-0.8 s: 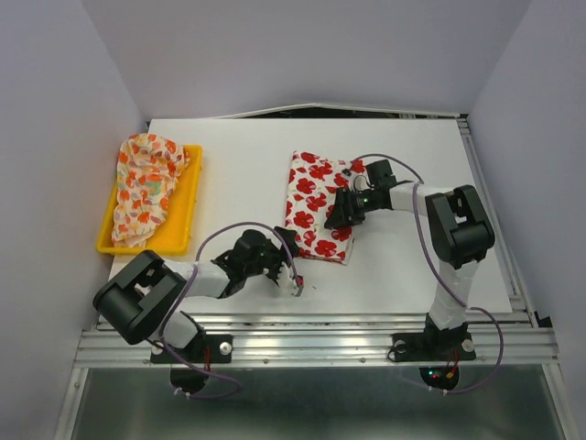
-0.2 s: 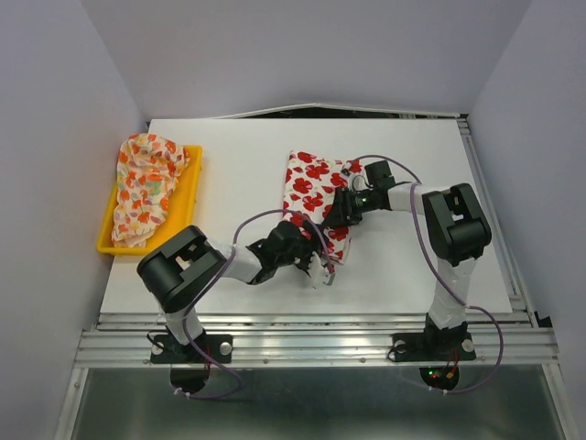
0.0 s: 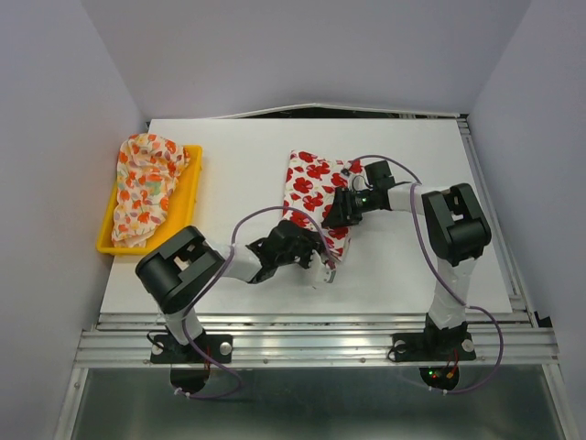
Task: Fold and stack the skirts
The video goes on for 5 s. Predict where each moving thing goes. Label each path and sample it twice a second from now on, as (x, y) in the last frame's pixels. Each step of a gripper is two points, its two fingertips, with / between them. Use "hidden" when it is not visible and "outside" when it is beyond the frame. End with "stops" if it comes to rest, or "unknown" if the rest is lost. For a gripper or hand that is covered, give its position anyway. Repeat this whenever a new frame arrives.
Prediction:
white skirt with red poppies: (320, 208) (319, 209) (319, 225) (318, 237) (315, 245) (310, 252) stops
robot's left gripper: (320, 233)/(318, 243) (314, 247)/(314, 247) (307, 269)/(307, 269) (312, 270)/(312, 270) (324, 240)/(324, 240) (318, 220)/(318, 220) (304, 177)/(308, 200) (302, 235)/(308, 260) (306, 237)/(313, 259) (301, 239)/(301, 239) (297, 235)/(307, 256)
robot's right gripper: (323, 226)/(331, 227) (322, 224)/(331, 226) (324, 171)/(336, 168) (326, 195)/(331, 192) (320, 221)/(321, 219) (319, 226)/(321, 224) (319, 225)/(321, 222) (319, 216)/(322, 213) (315, 215)/(319, 212) (316, 223)/(320, 220) (317, 224)/(320, 221)

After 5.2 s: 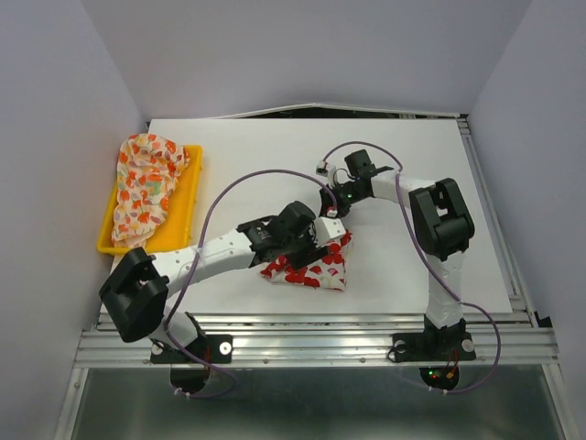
white skirt with red poppies: (308, 256) (308, 255) (305, 253) (305, 250) (305, 246) (304, 242) (303, 239) (318, 228) (321, 225) (356, 225) (420, 237)
robot's left gripper: (300, 236)/(309, 258) (296, 238)/(296, 238) (287, 231)/(287, 231) (293, 222)/(293, 222) (293, 216)/(293, 216) (291, 215)/(291, 215) (279, 216)/(284, 218) (250, 186)/(275, 198) (230, 186)/(258, 197) (222, 184)/(251, 195) (223, 185)/(252, 197)
robot's right gripper: (317, 224)/(320, 221) (318, 225)/(320, 222) (318, 225)/(321, 222) (320, 226)/(321, 224) (322, 221)/(329, 212) (310, 214)/(317, 210) (310, 242)/(319, 241) (328, 228)/(346, 219) (308, 224)/(329, 215) (339, 231)/(359, 222) (425, 252)/(447, 246)

